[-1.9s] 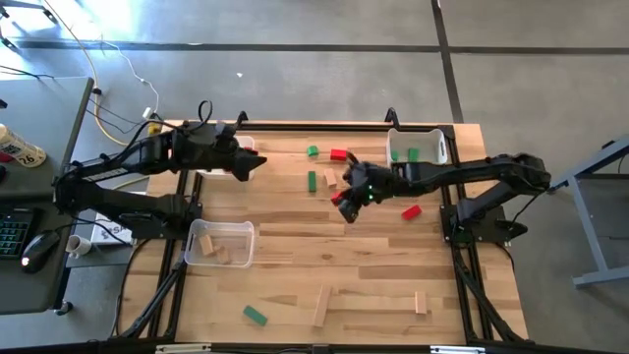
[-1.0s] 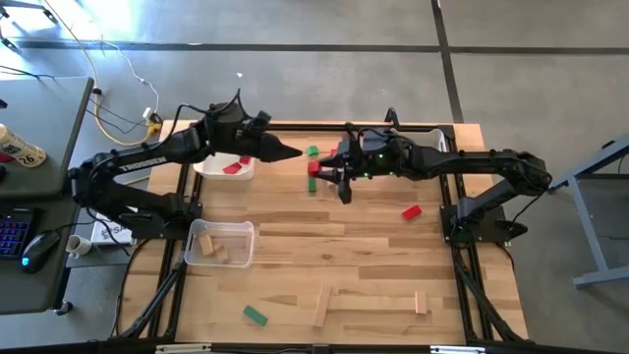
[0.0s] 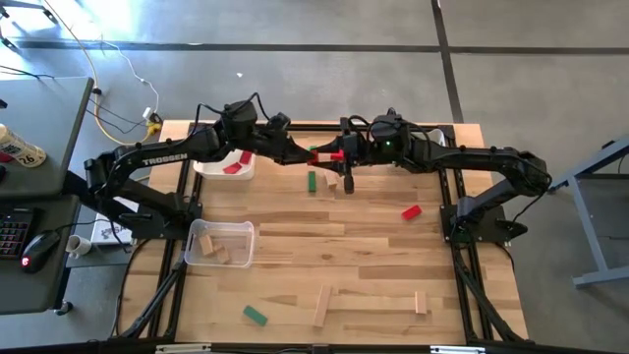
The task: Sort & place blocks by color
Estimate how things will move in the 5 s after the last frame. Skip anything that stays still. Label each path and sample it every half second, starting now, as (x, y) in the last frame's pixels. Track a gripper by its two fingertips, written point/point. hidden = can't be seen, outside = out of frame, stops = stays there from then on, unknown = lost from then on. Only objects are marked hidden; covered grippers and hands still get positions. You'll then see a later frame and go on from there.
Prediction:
red block: (313, 157) (313, 157) (300, 151) (279, 141) (259, 132) (251, 139) (246, 149) (242, 160) (238, 167) stops
robot's left gripper: (315, 160)/(316, 158) (315, 159)/(315, 159) (314, 159)/(315, 159) (304, 148)/(305, 148) (259, 130)/(264, 133) (237, 136)/(243, 139) (233, 144)/(239, 147) (230, 144)/(241, 151) (226, 145)/(239, 153) (226, 138)/(239, 145) (225, 137)/(238, 144)
robot's right gripper: (312, 162)/(312, 154) (312, 161)/(312, 154) (313, 161)/(315, 145) (313, 160)/(315, 144) (318, 151)/(323, 138) (325, 153)/(332, 142) (325, 161)/(335, 154) (324, 168)/(334, 162) (324, 172)/(335, 167) (325, 180)/(335, 175) (327, 185)/(333, 182)

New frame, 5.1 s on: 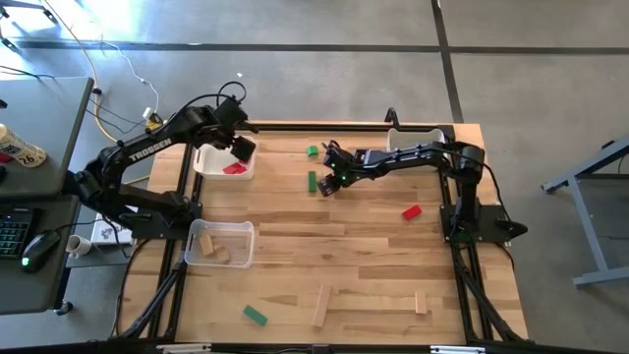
plain wooden block: hidden hidden (310, 173) (304, 171) (303, 170) (302, 169) (295, 177) (279, 196) (259, 215) (233, 229) hidden
robot's left gripper: (226, 139)/(239, 146) (247, 150)/(258, 156) (274, 151)/(280, 159) (289, 160)/(292, 170) (295, 161)/(298, 171) (298, 164)/(299, 173) (298, 167)/(298, 171) (288, 179)/(289, 183) (261, 208)/(262, 213) (230, 221)/(231, 227) (217, 231)/(218, 237)
robot's right gripper: (327, 185)/(332, 182) (323, 181)/(327, 178) (313, 181)/(315, 177) (308, 180)/(307, 176) (307, 181)/(306, 177) (306, 180)/(304, 176) (306, 180)/(304, 176) (308, 185)/(306, 179) (315, 190)/(316, 183) (324, 186)/(328, 177) (339, 190)/(343, 181)

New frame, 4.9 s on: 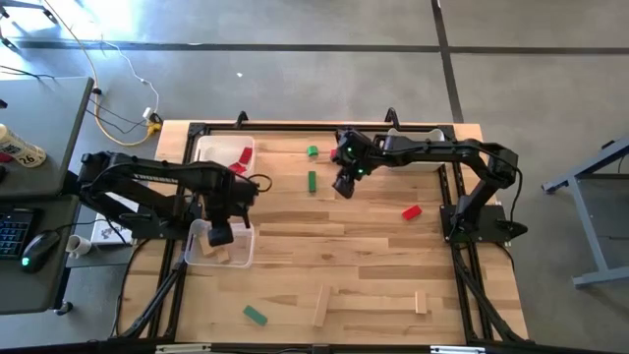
robot's left gripper: (218, 230)/(220, 236) (214, 229)/(215, 236) (213, 228)/(215, 237) (213, 226)/(215, 238) (230, 215)/(231, 227) (239, 200)/(241, 212) stops
robot's right gripper: (332, 186)/(336, 177) (378, 208)/(381, 198) (402, 211)/(402, 199) (400, 207)/(399, 194) (409, 212)/(408, 200) (406, 214)/(405, 201) (409, 215)/(404, 203) (410, 219)/(404, 208) (408, 221)/(403, 209) (408, 219)/(406, 212) (403, 226)/(402, 220)

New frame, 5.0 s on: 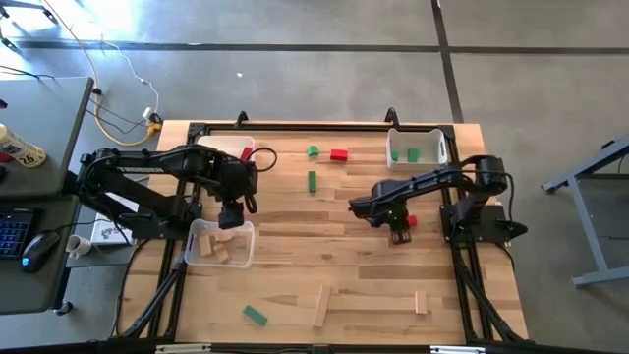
red block: (408, 220) hidden hidden (321, 160) (311, 162) (308, 161) (308, 161) (308, 161) (308, 162) (306, 159) (296, 150)
robot's left gripper: (240, 197)/(242, 210) (245, 184)/(247, 197) (253, 172)/(257, 183) (282, 162)/(283, 169) (291, 156)/(287, 163) (295, 150)/(287, 159) (304, 156)/(296, 166) (312, 159)/(304, 168) (309, 166)/(307, 168) (309, 163)/(308, 165) (295, 151)/(296, 152)
robot's right gripper: (403, 226)/(402, 220) (364, 211)/(365, 205) (337, 179)/(338, 173) (318, 161)/(319, 155) (312, 163)/(309, 156) (315, 160)/(310, 154) (315, 159)/(310, 152) (315, 160)/(310, 153) (314, 163)/(307, 154) (313, 158)/(305, 145) (319, 147)/(314, 134)

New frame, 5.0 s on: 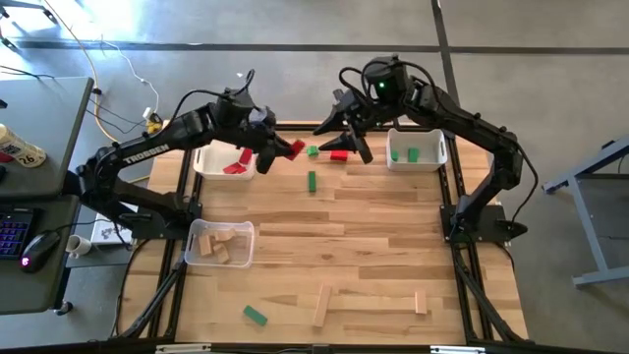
red block: (295, 149) (258, 148) (242, 151) (236, 159) (231, 169) stops
robot's left gripper: (293, 150)/(294, 152) (255, 148)/(256, 149) (237, 152)/(238, 153) (227, 154)/(231, 156) (226, 154)/(232, 157) (224, 153)/(234, 158) stops
robot's right gripper: (319, 148)/(315, 135) (321, 148)/(319, 136) (320, 137)/(322, 125) (309, 145)/(312, 134) (301, 152)/(307, 143) (297, 162)/(304, 154) (297, 163)/(307, 159) (307, 163)/(318, 161) (306, 178)/(317, 176) (308, 183)/(316, 181) (310, 186)/(315, 185)

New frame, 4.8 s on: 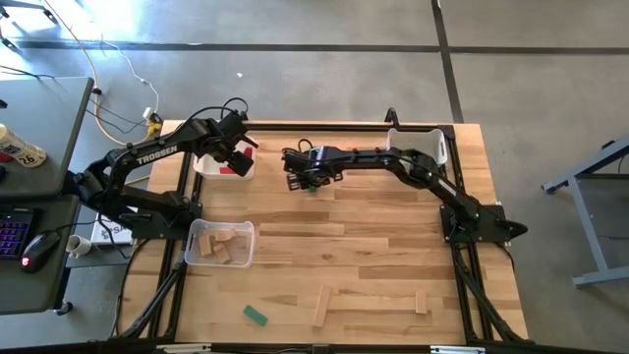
green block: (312, 181) hidden hidden hidden hidden hidden hidden hidden hidden hidden (403, 153)
robot's right gripper: (307, 184)/(315, 183) (311, 186)/(315, 185) (335, 176)/(338, 174) (357, 168)/(361, 166) (387, 162)/(391, 161) (398, 150)/(403, 151) (401, 147)/(408, 148) (398, 151)/(410, 152) (385, 169)/(397, 170) (378, 202)/(390, 204) (383, 243)/(395, 243)

